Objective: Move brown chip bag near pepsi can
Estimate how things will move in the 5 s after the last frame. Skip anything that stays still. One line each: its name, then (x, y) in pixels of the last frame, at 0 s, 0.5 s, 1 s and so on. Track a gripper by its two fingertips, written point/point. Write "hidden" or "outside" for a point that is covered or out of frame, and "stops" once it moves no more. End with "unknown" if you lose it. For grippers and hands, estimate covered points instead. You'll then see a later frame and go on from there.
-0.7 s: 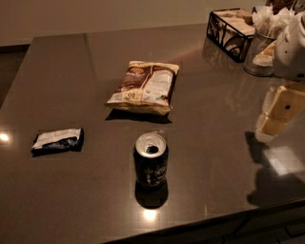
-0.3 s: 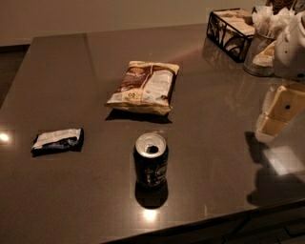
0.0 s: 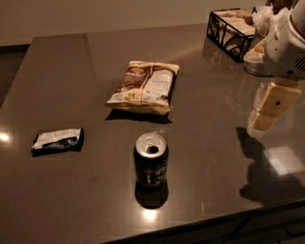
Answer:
brown chip bag: (144, 88) (144, 88) (144, 88) (144, 88) (144, 88) (144, 88) (144, 90) (146, 93) (154, 98) (163, 105) (169, 111)
robot gripper: (254, 134)/(244, 59) (221, 122)/(209, 51) (192, 117)/(176, 50) (172, 117)/(152, 55) (163, 119)/(141, 64) (162, 122)/(143, 76) (155, 121)/(143, 91) (153, 118)/(146, 99) (161, 119)/(154, 105) (170, 122)/(164, 112) (177, 130)/(171, 120)

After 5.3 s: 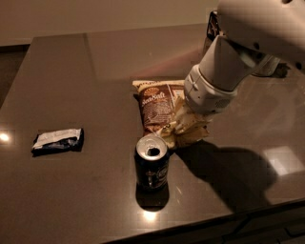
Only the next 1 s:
robot gripper: (180, 135)/(173, 125) (187, 147)/(168, 112) (195, 158)/(163, 99)

